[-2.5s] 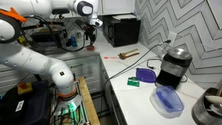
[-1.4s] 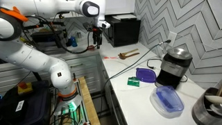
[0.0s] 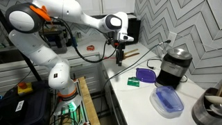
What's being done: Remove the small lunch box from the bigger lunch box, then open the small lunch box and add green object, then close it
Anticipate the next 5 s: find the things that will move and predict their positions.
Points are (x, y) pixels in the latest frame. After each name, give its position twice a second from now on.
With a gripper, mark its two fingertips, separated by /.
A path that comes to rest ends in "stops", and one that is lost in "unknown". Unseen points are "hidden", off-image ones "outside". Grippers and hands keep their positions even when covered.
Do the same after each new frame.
gripper: (120, 66)/(118, 64) (141, 76)/(137, 74) (147, 80)/(143, 77) (153, 81)/(148, 79) (163, 83)/(156, 80) (165, 87)/(158, 84) (166, 88)/(159, 85) (165, 89)/(158, 86) (165, 91)/(157, 87) (163, 92)/(156, 89) (161, 93)/(157, 91)

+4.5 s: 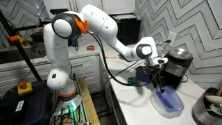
translucent blue lid: (169, 99) (170, 100) (170, 101) (170, 101) (172, 102) (174, 102) (174, 100) (175, 97) (176, 94) (175, 92) (163, 105)
small clear lunch box: (168, 101) (169, 102) (169, 103) (169, 103) (170, 104) (172, 104) (173, 102) (174, 99) (175, 96) (173, 95) (162, 107)
large clear lunch box: (166, 103) (167, 104) (169, 105) (170, 105) (170, 106) (169, 105) (168, 103) (166, 102) stops
blue and black wrapped snack bar: (165, 100) (166, 101) (167, 102) (168, 102) (169, 103) (169, 102) (168, 100) (168, 97) (168, 94) (167, 94) (155, 107)
gripper: (163, 92)/(156, 89) (161, 93)/(157, 91) (161, 93)/(158, 91) (161, 92)/(159, 91) (162, 92)/(161, 91) (164, 91)/(162, 90) (165, 89)/(163, 89) (166, 86)/(164, 86) (166, 83)/(164, 83) (165, 80)/(163, 80) (154, 90)/(152, 90)

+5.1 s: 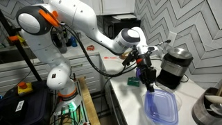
translucent blue lid: (161, 107) (152, 118) (150, 119) (150, 117) (150, 115) (151, 114) (151, 114) (151, 114) (151, 114) (154, 114) (157, 114)
small clear lunch box: (160, 109) (151, 119) (149, 120) (149, 118) (149, 117) (150, 116) (150, 116) (150, 116) (150, 116) (152, 116) (155, 116)
blue and black wrapped snack bar: (153, 109) (146, 119) (145, 120) (146, 118) (150, 116) (151, 116) (151, 116) (151, 116) (151, 116) (152, 116) (152, 117)
gripper: (153, 92)/(151, 92) (145, 105)/(143, 104) (146, 105)/(144, 104) (145, 103)/(144, 103) (147, 101)/(145, 100) (150, 100)/(144, 97) (153, 103)/(145, 97) (152, 101)/(148, 93) (156, 105)/(152, 97) (158, 105)/(156, 101) (159, 103)/(159, 102)

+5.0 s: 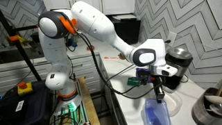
translucent blue lid: (157, 114) (160, 105) (163, 96) (144, 85) (134, 89) (135, 94) (136, 97) (138, 99) stops
gripper: (159, 103)/(159, 102) (164, 99)/(163, 98) (161, 84)/(160, 84) (141, 75)/(141, 75) (132, 79)/(131, 79) (135, 85)/(135, 85) (138, 88)/(135, 86) (135, 82)/(129, 75) (134, 80)/(129, 72) (135, 81)/(132, 75) (135, 80)/(135, 79)

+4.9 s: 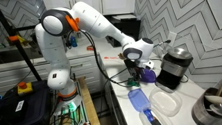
green packet: (134, 82) (137, 83) (139, 80) (144, 86) (149, 98) (155, 111) (156, 116) (155, 118) (154, 119) stops
gripper: (135, 81)/(134, 78) (137, 80)/(137, 79) (139, 74)/(139, 74) (145, 81)/(145, 81) (154, 95)/(154, 95) (159, 108)/(159, 108) (159, 114)/(159, 114) (158, 117)/(160, 115) (160, 119)/(166, 110) (161, 113)/(165, 100) (149, 93)/(148, 83)

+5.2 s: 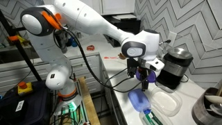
translucent blue lid: (139, 100) (139, 100) (139, 100) (139, 100) (140, 99) (140, 96) (139, 93) (138, 90) (143, 100) (148, 108) (154, 113)
gripper: (143, 91)/(141, 81) (137, 94)/(131, 85) (139, 93)/(131, 86) (136, 92)/(132, 87) (134, 90)/(133, 89) (134, 89)/(133, 88) (131, 83)/(130, 83) (132, 80)/(132, 80) (137, 88)/(136, 87) (141, 95)/(140, 94) (148, 99)/(147, 98)

